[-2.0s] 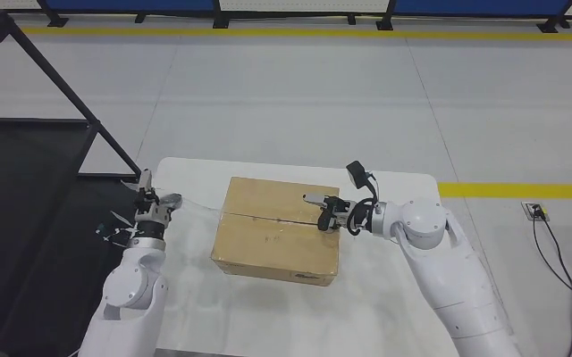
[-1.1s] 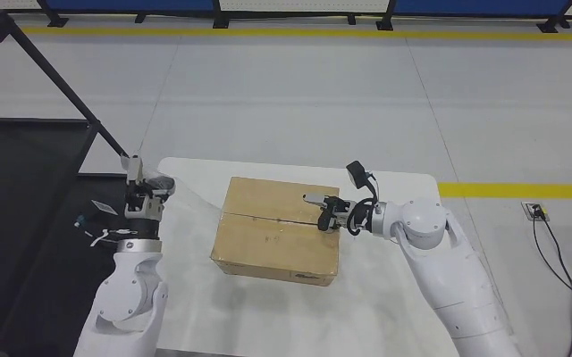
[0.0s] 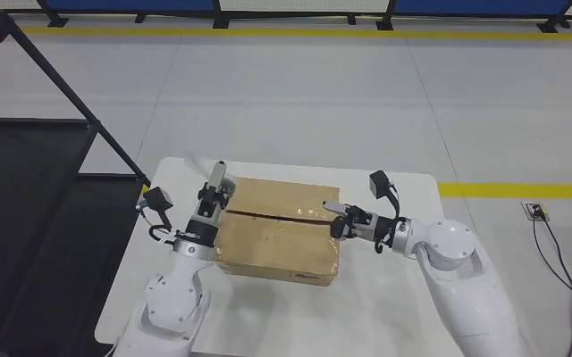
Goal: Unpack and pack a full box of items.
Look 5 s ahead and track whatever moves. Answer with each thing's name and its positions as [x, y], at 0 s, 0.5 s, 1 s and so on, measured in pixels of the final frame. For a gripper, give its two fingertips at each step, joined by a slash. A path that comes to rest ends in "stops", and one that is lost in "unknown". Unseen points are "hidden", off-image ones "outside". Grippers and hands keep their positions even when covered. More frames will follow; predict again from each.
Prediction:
clear packing tape strip: [210, 183] [233, 187] [263, 192] [268, 195] [273, 198] [274, 198] [271, 201] [273, 204] [275, 202] stops
robot's left gripper: [223, 181]/[220, 164] [249, 190]/[263, 178] [267, 195]/[289, 187] [275, 198]/[298, 193] [201, 180]/[183, 156] [192, 197]/[175, 172] [197, 202]/[185, 177] [221, 203]/[221, 181] [222, 205]/[222, 182] [220, 202]/[219, 179] [219, 200]/[217, 177]
robot's right gripper: [324, 202]/[332, 226] [340, 206]/[344, 230] [352, 209]/[352, 233] [356, 204]/[354, 229] [334, 188]/[337, 209] [314, 142]/[329, 164] [286, 166]/[315, 186] [288, 177]/[316, 195] [318, 171]/[342, 193] [318, 169]/[337, 205] [318, 187]/[322, 195]

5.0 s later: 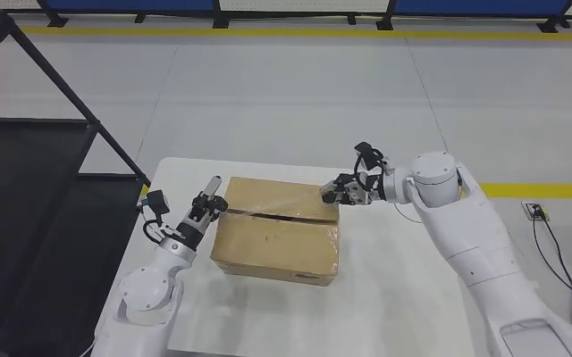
clear packing tape strip: [278, 203] [279, 207] [280, 212] [280, 216] [280, 219] stops
robot's left gripper: [219, 200]/[217, 177] [225, 201]/[225, 177] [237, 203]/[238, 180] [243, 208]/[246, 183] [245, 210]/[249, 185] [246, 211]/[250, 186] [246, 210]/[249, 185] [233, 204]/[230, 179] [195, 204]/[177, 179] [189, 209]/[169, 186] [189, 212]/[169, 189]
robot's right gripper: [318, 187]/[322, 195] [317, 199]/[318, 199] [321, 208]/[321, 208] [319, 209]/[324, 214] [329, 181]/[349, 210] [299, 189]/[318, 210] [302, 217]/[302, 217] [297, 218]/[297, 218] [280, 214]/[280, 214] [253, 216]/[253, 216] [240, 217]/[240, 218]

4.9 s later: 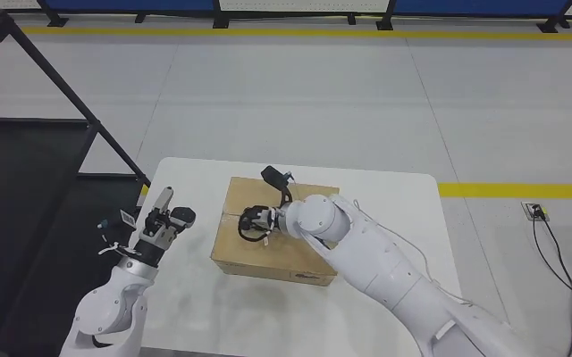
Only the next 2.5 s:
robot's left gripper: [189, 212]/[168, 188] [195, 210]/[176, 187] [200, 208]/[183, 184] [202, 207]/[186, 183] [201, 206]/[185, 182] [195, 200]/[178, 175]
robot's right gripper: [238, 216]/[238, 216] [254, 217]/[254, 218] [285, 219]/[286, 219] [310, 219]/[310, 219] [333, 217]/[333, 218] [390, 204]/[390, 218]

